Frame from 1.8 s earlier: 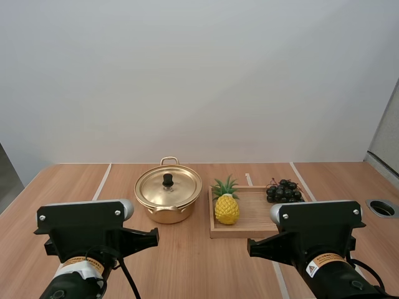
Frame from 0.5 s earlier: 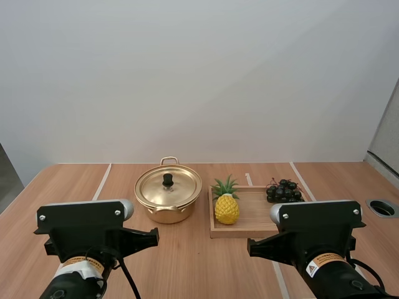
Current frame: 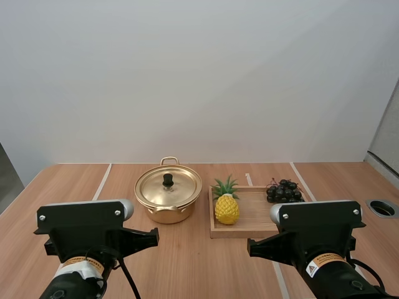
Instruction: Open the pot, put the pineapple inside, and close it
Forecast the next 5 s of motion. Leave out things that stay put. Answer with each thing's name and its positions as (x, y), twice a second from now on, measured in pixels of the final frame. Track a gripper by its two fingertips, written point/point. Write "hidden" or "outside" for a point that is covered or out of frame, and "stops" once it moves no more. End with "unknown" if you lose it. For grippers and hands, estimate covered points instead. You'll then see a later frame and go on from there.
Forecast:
robot's left gripper: (118, 214)/(118, 214) (118, 214)/(118, 214) (118, 214)/(118, 214) (118, 214)/(118, 214) (118, 214)/(118, 214) (118, 214)/(118, 214) (118, 214)/(118, 214) (118, 214)/(118, 214) (118, 214)/(118, 214) (108, 215)/(127, 213) (96, 209)/(135, 205)
robot's right gripper: (282, 222)/(282, 222) (282, 222)/(282, 222) (282, 222)/(282, 222) (282, 222)/(282, 222) (282, 222)/(282, 222) (282, 222)/(282, 222) (279, 222)/(279, 222) (280, 222)/(280, 222) (283, 222)/(283, 222) (269, 223)/(299, 222) (275, 223)/(313, 220)

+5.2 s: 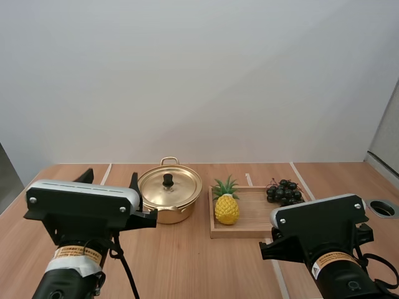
gold pot lid: (168, 186) (168, 186) (168, 186) (168, 186) (168, 186) (168, 186) (168, 186) (168, 186) (168, 186) (161, 131) hidden
robot's left gripper: (90, 172)/(134, 176) (14, 47)/(109, 72) (46, 6)/(107, 27) (143, 121)/(170, 140) (154, 158)/(175, 175) (159, 158)/(179, 171) (160, 170)/(179, 181) (160, 173)/(179, 184) (166, 176)/(174, 180) (163, 142)/(170, 147) outside
robot's right gripper: (279, 221)/(318, 214) (304, 130)/(357, 110) (314, 91)/(365, 66) (288, 138)/(324, 124) (276, 140)/(312, 129) (271, 148)/(306, 136) (271, 149)/(305, 136) (271, 149)/(305, 136) (271, 149)/(305, 136) (271, 149)/(305, 135) (268, 149)/(301, 136)

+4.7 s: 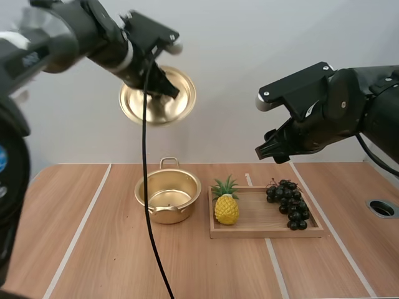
toy pineapple: (226, 202) (226, 202) (226, 202) (226, 202) (227, 202) (227, 202) (223, 199) (223, 175) (246, 92) (283, 22) (239, 62)
robot's left gripper: (155, 80)/(165, 86) outside outside outside outside outside outside outside stops
robot's right gripper: (271, 149)/(305, 135) (263, 147)/(297, 136) (231, 173)/(259, 169) (221, 195)/(246, 192) (215, 204)/(239, 202) (213, 214)/(236, 211) (212, 211)/(232, 206) (212, 202)/(233, 197) (220, 112)/(246, 104) (270, 29)/(306, 30) (204, 76)/(233, 74)

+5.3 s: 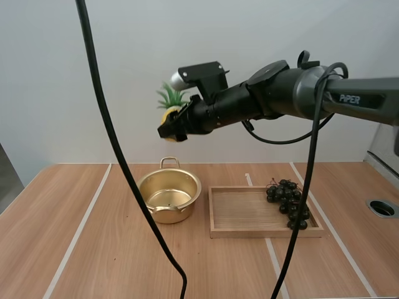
gold pot lid: hidden hidden hidden hidden hidden hidden hidden hidden hidden (154, 50) (160, 112)
toy pineapple: (173, 115) (172, 169) (174, 181) (175, 183) (173, 186) (174, 187) (172, 191) (170, 194) stops
robot's left gripper: outside outside outside outside outside outside outside outside outside outside (157, 107)/(167, 111)
robot's right gripper: (162, 132)/(185, 123) (167, 186)/(183, 173) (167, 191)/(182, 179) (171, 200)/(185, 188) (168, 204)/(183, 193) (169, 202)/(184, 192) (169, 203)/(184, 192) (170, 169)/(187, 155) (205, 44)/(237, 30) outside outside

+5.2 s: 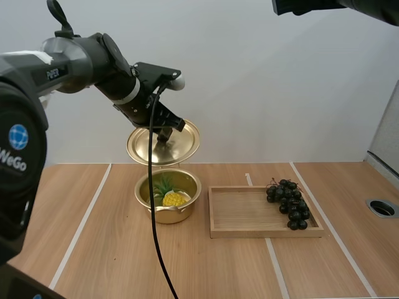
gold pot lid: (163, 143) (166, 174) (168, 180) (169, 185) stops
robot's left gripper: (160, 129)/(170, 132) (165, 162)/(173, 165) (166, 169)/(173, 172) (166, 177)/(173, 181) (158, 180)/(176, 189) (147, 75)/(173, 82) outside outside (67, 84)/(121, 87) (69, 141)/(119, 142) (96, 193)/(138, 195)
robot's right gripper: outside outside outside outside outside (289, 8)/outside (276, 38)/(319, 26) (258, 59)/(298, 53) (261, 125)/(297, 121) (255, 155)/(292, 144) (256, 169)/(293, 160)

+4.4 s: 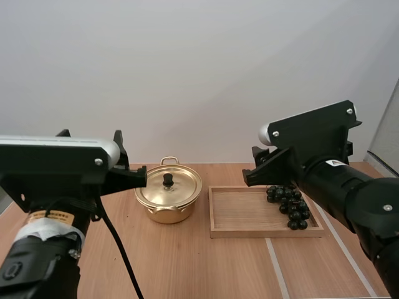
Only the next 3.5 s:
robot's left gripper: (67, 134)/(117, 135) (92, 188)/(135, 191) (104, 211)/(143, 212) (103, 210)/(142, 212) (103, 209)/(142, 211) (111, 216)/(140, 213) (122, 214)/(123, 214) (114, 212)/(114, 212)
robot's right gripper: (255, 152)/(292, 142) (256, 167)/(293, 158) (253, 196)/(288, 190) (253, 202)/(288, 196) (261, 199)/(299, 194) (275, 190)/(315, 187) (264, 218)/(301, 216) (288, 222)/(288, 222)

